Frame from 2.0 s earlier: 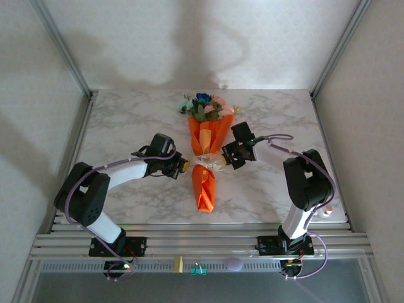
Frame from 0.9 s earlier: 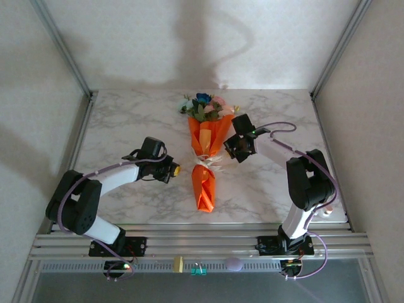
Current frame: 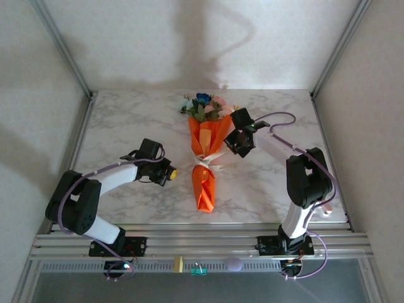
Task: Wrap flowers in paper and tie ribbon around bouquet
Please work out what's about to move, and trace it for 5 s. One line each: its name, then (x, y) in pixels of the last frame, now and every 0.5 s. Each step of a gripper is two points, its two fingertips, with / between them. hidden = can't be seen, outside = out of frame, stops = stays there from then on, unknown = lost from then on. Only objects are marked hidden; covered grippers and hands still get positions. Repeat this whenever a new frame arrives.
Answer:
robot's left gripper: (175, 173)/(175, 173) (173, 175)/(173, 175) (171, 176)/(171, 176) (168, 177)/(168, 177) (165, 178)/(165, 178) (165, 177)/(165, 177) (165, 170)/(170, 160) (184, 157)/(189, 152) (185, 158)/(188, 156) (184, 157)/(184, 157) (181, 160)/(181, 160)

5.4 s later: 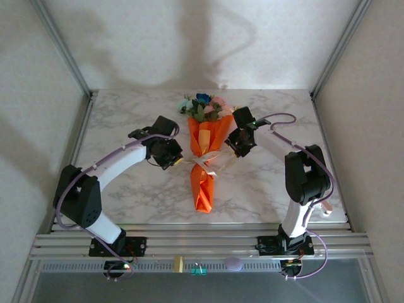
cream ribbon: (208, 162) (206, 162) (202, 163) (199, 163) stops
robot's left gripper: (179, 159)/(179, 159) (171, 156)/(171, 156) (162, 163)/(162, 163) (154, 175)/(154, 175) (154, 174)/(154, 174) (153, 174)/(153, 174) (153, 174)/(153, 174) (151, 182)/(156, 177) (165, 161)/(170, 154) (171, 172)/(177, 167) (173, 169)/(176, 166)
robot's right gripper: (229, 146)/(234, 152) (226, 158)/(228, 160) (221, 150)/(223, 153) (220, 150)/(222, 152) (218, 159)/(220, 164) (210, 155)/(212, 161) (211, 159)/(211, 161) stops

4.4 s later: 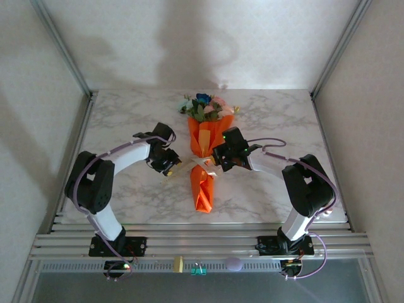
cream ribbon: (198, 165) (198, 165) (198, 165) (198, 165) (199, 164) (200, 163) (201, 163) (202, 162) (204, 161) stops
robot's left gripper: (172, 171)/(178, 166) (171, 171)/(176, 167) (169, 167)/(169, 167) (164, 168)/(164, 168) (160, 167)/(160, 167) stops
robot's right gripper: (212, 159)/(212, 159) (212, 158)/(212, 158) (214, 159)/(214, 159) (216, 158)/(216, 158) (219, 157)/(219, 157) (225, 155)/(225, 155) (232, 152)/(232, 152) (237, 150)/(237, 150) (242, 148)/(242, 149) (244, 149)/(244, 149) (246, 149)/(246, 149)

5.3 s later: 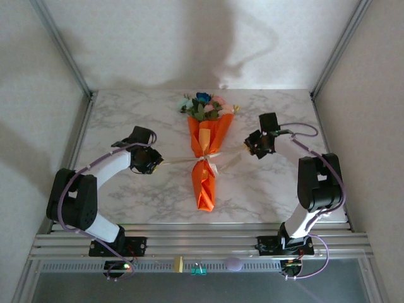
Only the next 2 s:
robot's left gripper: (156, 167)/(159, 163) (108, 148)/(124, 129) (99, 162)/(119, 151) (99, 157)/(120, 148) (104, 145)/(126, 139)
robot's right gripper: (247, 146)/(248, 148) (281, 124)/(300, 139) (269, 153)/(290, 157) (264, 151)/(285, 153) (264, 145)/(285, 147)

